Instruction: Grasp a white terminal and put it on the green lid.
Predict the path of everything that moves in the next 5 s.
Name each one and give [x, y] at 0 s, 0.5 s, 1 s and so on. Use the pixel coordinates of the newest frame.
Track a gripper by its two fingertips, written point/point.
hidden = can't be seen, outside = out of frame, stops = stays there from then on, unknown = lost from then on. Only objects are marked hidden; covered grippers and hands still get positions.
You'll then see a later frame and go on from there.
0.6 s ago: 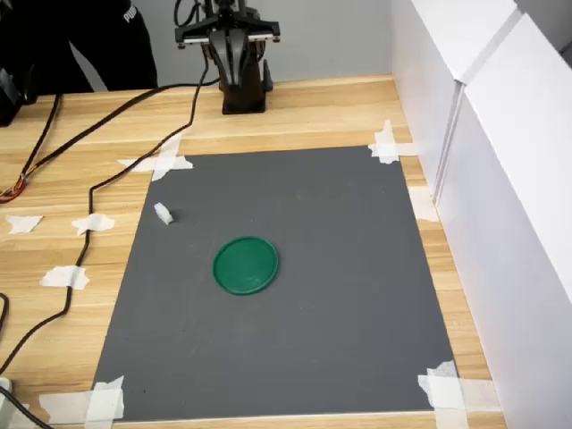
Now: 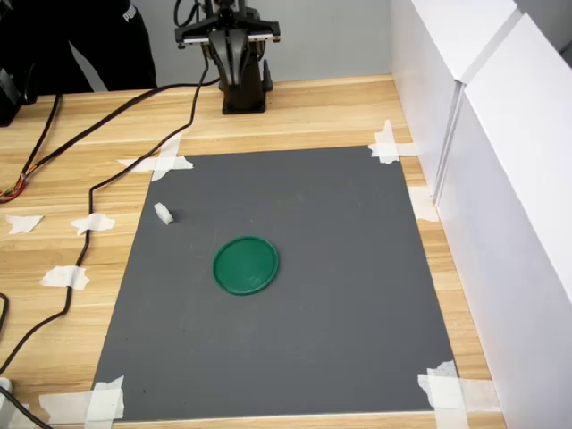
gripper: [236, 90]/[236, 90] [234, 87]/[234, 87] [182, 72]/[182, 72] [165, 84]/[165, 84] [169, 104]/[160, 106] [167, 123]/[112, 144] [178, 146]/[128, 173] [169, 169]/[121, 196] [180, 180]/[133, 208] [179, 194]/[136, 221] [186, 200]/[147, 229]

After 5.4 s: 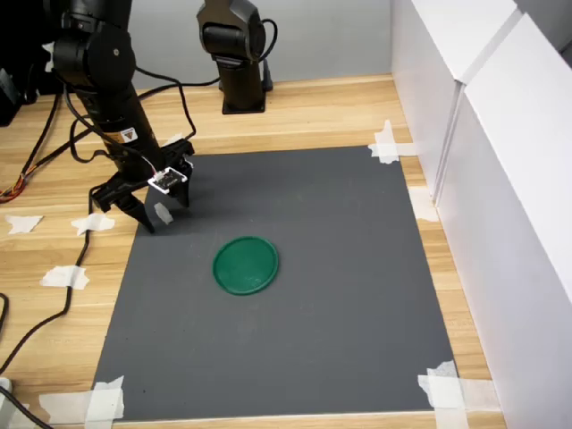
white terminal: [164, 214] [163, 213] [160, 207] [165, 190] [238, 211] [240, 243] [238, 251] stops
gripper: [186, 202]/[149, 231] [181, 206]/[155, 226] [158, 208]/[151, 213] [166, 192]/[158, 197] [241, 214]/[236, 219] [241, 245]/[236, 251] [252, 240]/[227, 271] [251, 190]/[210, 212] [232, 125]/[231, 125] [241, 107]/[241, 107] [248, 98]/[248, 98]

